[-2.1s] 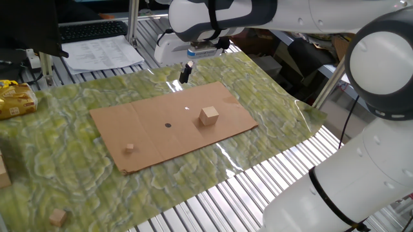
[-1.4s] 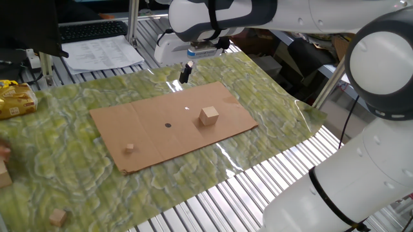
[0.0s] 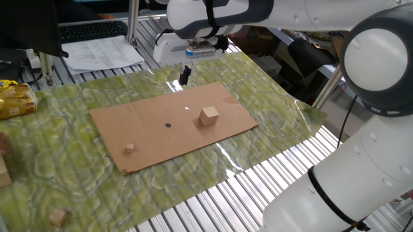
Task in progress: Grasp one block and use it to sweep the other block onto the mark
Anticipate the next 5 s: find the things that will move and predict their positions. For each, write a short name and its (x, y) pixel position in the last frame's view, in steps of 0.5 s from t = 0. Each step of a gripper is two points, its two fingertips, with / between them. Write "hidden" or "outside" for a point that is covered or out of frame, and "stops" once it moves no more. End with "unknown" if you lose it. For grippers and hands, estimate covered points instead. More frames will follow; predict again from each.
gripper: (183, 84)/(183, 84) (183, 84)/(183, 84) (182, 86)/(182, 86) (181, 89)/(181, 89) (171, 98)/(171, 98) (170, 99)/(170, 99) (170, 100)/(170, 100) (170, 100)/(170, 100) (171, 100)/(171, 100) (173, 100)/(173, 100) (176, 100)/(176, 100)

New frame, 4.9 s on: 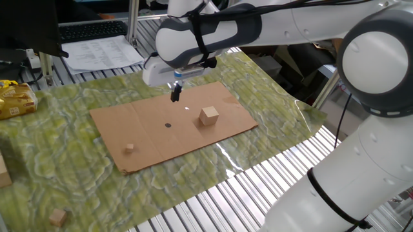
gripper: (175, 100)/(175, 100) (178, 100)/(178, 100) (178, 100)/(178, 100) (181, 98)/(181, 98) (190, 93)/(190, 93) (190, 93)/(190, 93) (190, 93)/(190, 93) (205, 90)/(195, 93) (212, 91)/(193, 96) (202, 98)/(182, 104) (208, 97)/(189, 104)

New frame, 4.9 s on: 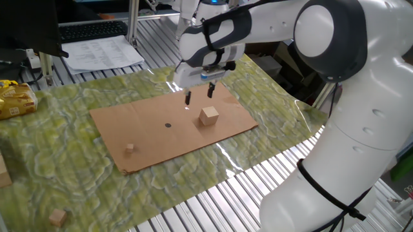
gripper: (206, 98)/(187, 104) (216, 98)/(197, 104) (215, 99)/(197, 104) (216, 99)/(196, 104) (217, 102)/(198, 108) (217, 106)/(199, 112) (217, 110)/(200, 116) stops

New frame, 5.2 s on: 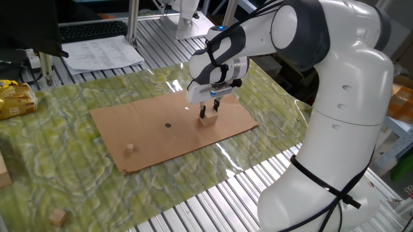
large wooden cube: (208, 117) (208, 117) (206, 115) (199, 111) (192, 107) (191, 109) (186, 117) (178, 127) (165, 141) (157, 153) (151, 159)
gripper: (217, 112)/(199, 118) (217, 112)/(199, 118) (212, 113)/(202, 116) (203, 107)/(192, 110) (197, 105)/(185, 106) (198, 104)/(186, 107) (193, 113)/(180, 115) (184, 123)/(170, 125) (173, 138)/(158, 139) (164, 149)/(148, 151) (160, 154)/(145, 158)

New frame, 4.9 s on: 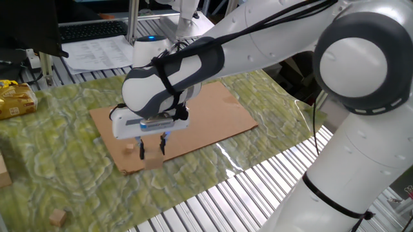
large wooden cube: (153, 159) (145, 162) (134, 162) (124, 159) (124, 157) (123, 156) (122, 153) (122, 153) (124, 152) (128, 150) (132, 149)
gripper: (160, 154)/(145, 157) (155, 158)/(139, 160) (146, 160)/(130, 162) (134, 158)/(117, 159) (133, 156)/(117, 156) (131, 155)/(115, 154) (131, 154)/(116, 152) (131, 152)/(116, 148) (132, 151)/(118, 146) (138, 150)/(124, 144) (140, 150)/(127, 144)

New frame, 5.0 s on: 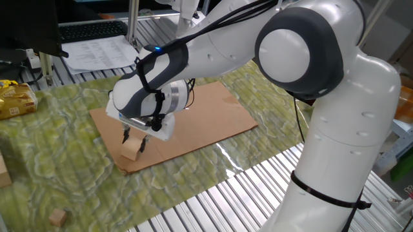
large wooden cube: (132, 149) (132, 149) (132, 149) (132, 146) (134, 133) (133, 132) stops
gripper: (140, 150)/(127, 144) (139, 150)/(127, 143) (140, 150)/(127, 144) (141, 151)/(128, 146) (141, 136)/(128, 131) (144, 131)/(133, 125) (140, 133)/(131, 125) (137, 133)/(130, 124) stops

